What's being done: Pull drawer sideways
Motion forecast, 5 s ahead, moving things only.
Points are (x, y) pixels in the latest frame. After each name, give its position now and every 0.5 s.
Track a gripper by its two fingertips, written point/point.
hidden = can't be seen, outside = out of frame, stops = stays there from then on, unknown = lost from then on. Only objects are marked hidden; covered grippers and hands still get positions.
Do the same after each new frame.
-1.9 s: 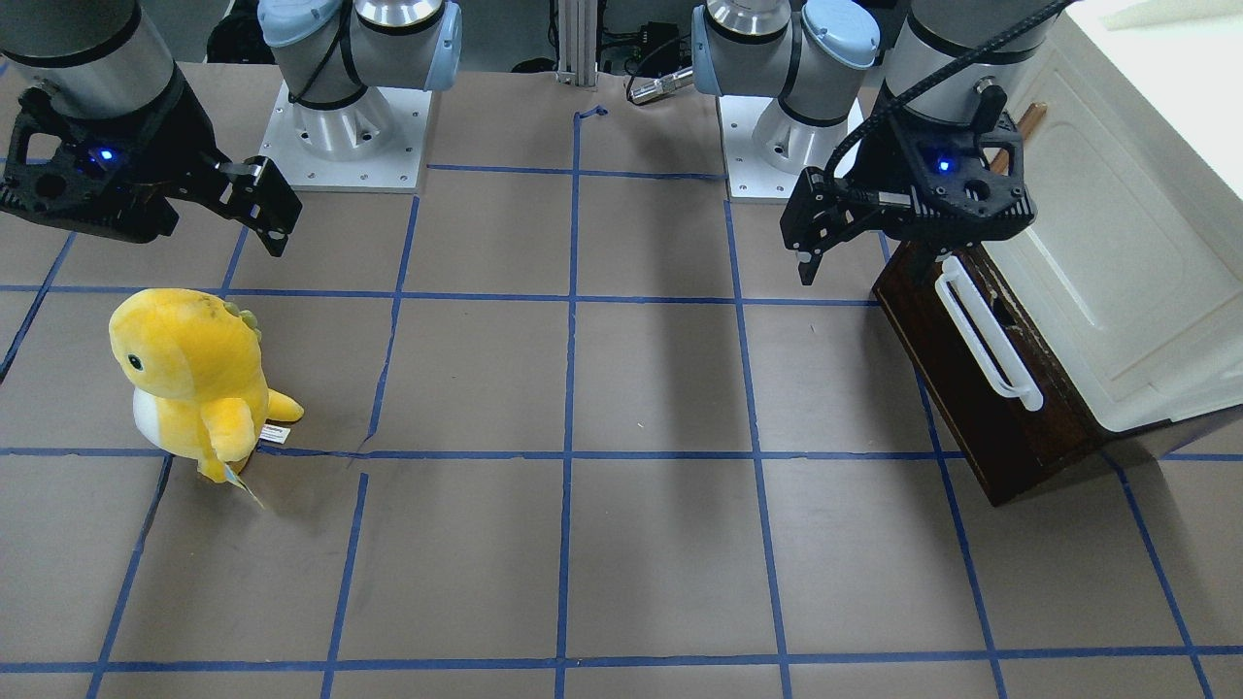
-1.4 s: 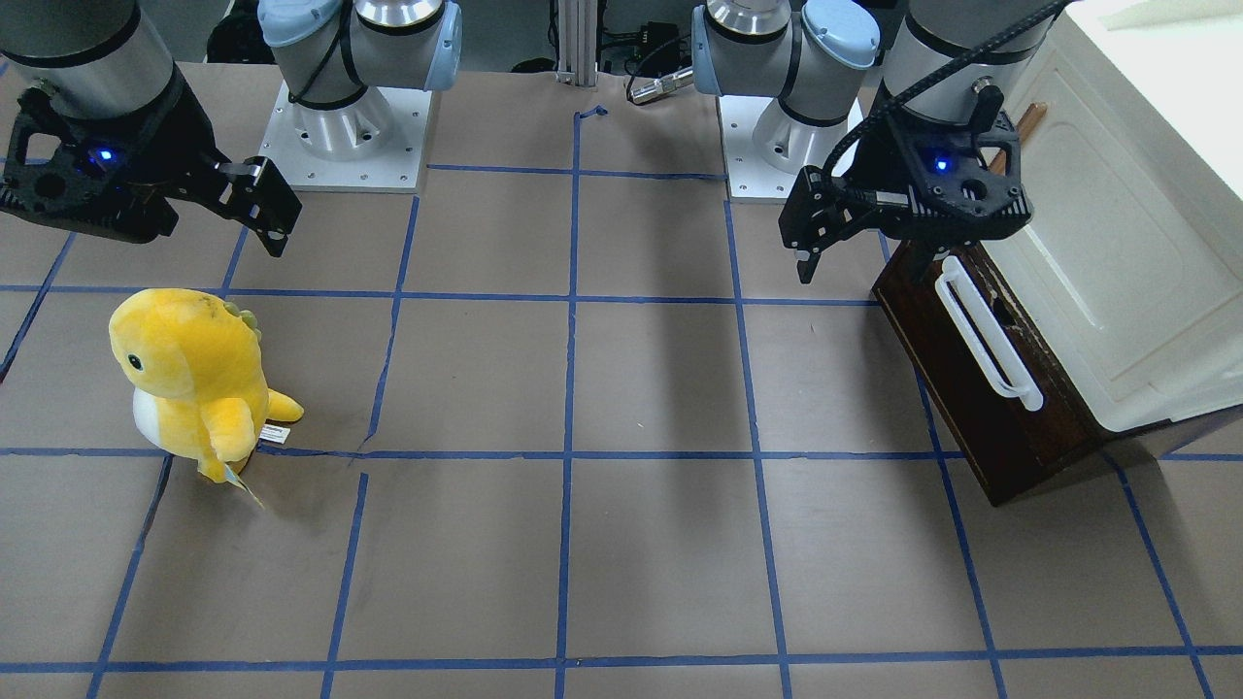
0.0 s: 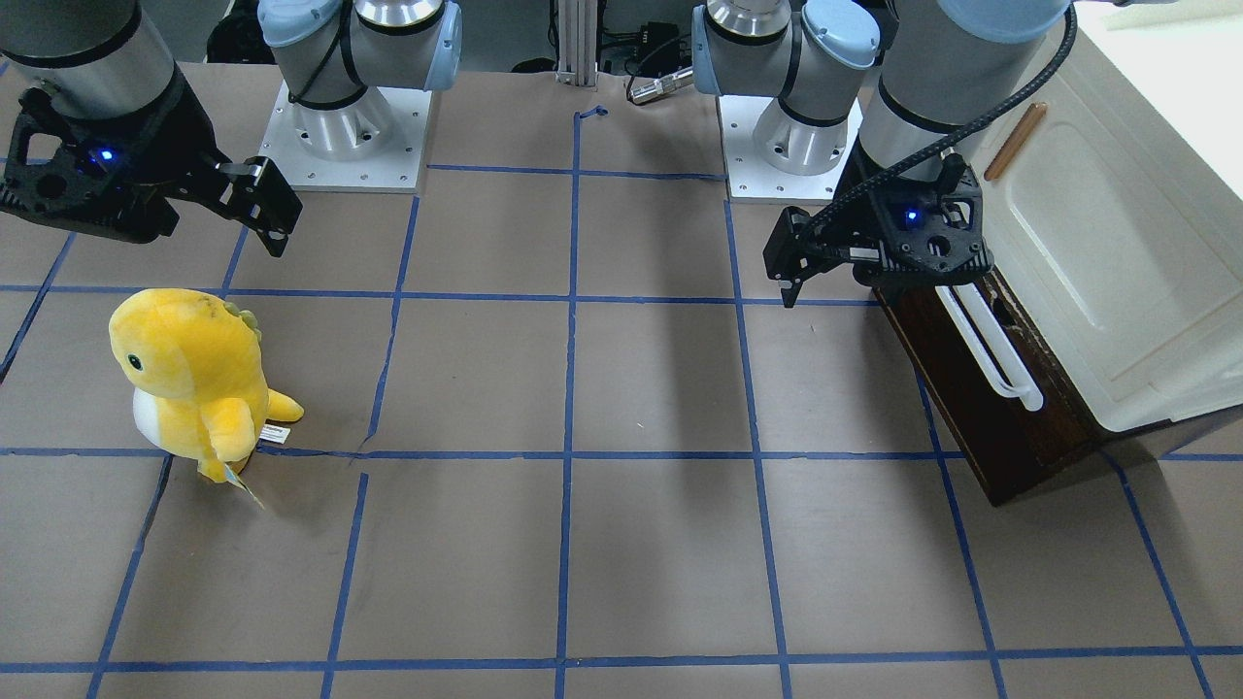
robot's left gripper: (882, 298)/(790, 301) (887, 293)/(796, 298) (878, 318)/(800, 334) (910, 327)/(839, 348) (955, 326)/(893, 344) (973, 332)/(913, 348) (991, 326)/(934, 344) (985, 326)/(959, 335) (988, 329)/(967, 335) stops

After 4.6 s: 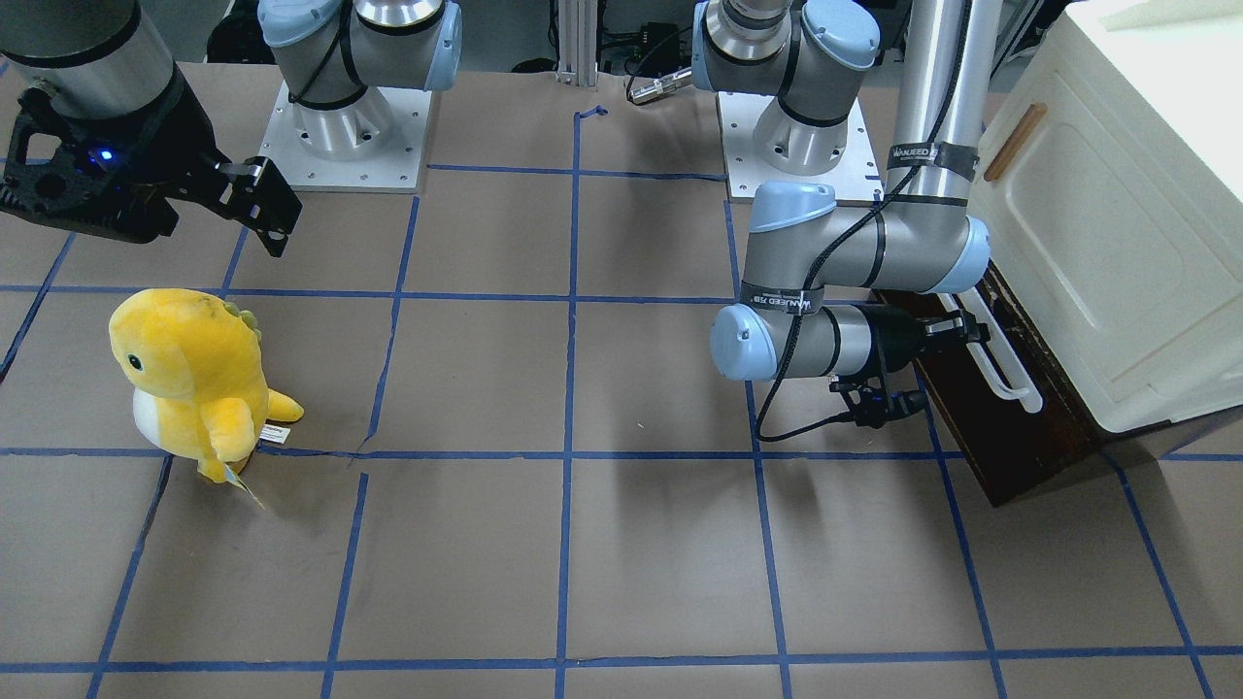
dark wooden drawer with white handle: (1066, 328) (1060, 330) (1053, 332) (1047, 334) (1041, 335) (1035, 337) (1026, 339) (1015, 342) (1004, 346) (989, 350) (975, 354)
robot's left gripper: (986, 331)/(971, 336) (983, 334)/(968, 339) (975, 337)/(960, 342) (964, 340)/(950, 345) (956, 343)/(942, 347) (951, 344)/(937, 349) (944, 346)/(930, 350) (931, 350)/(918, 354) (922, 353)/(909, 357) (909, 355)/(896, 358) (893, 361)/(880, 365)

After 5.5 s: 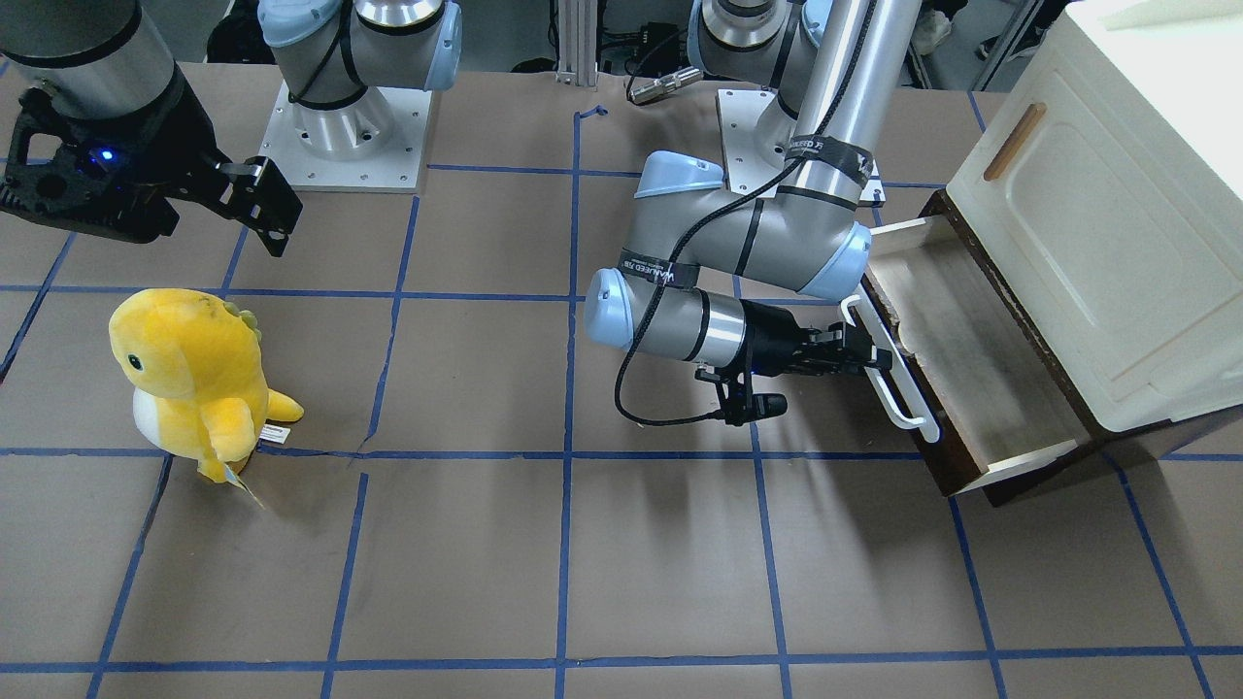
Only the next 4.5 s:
robot's left gripper: (890, 360)/(874, 365) (911, 344)/(860, 363) (901, 319)/(824, 340) (892, 258)/(797, 278) (921, 208)/(822, 224) (931, 188)/(831, 203) (901, 214)/(803, 222) (885, 246)/(789, 253) stops

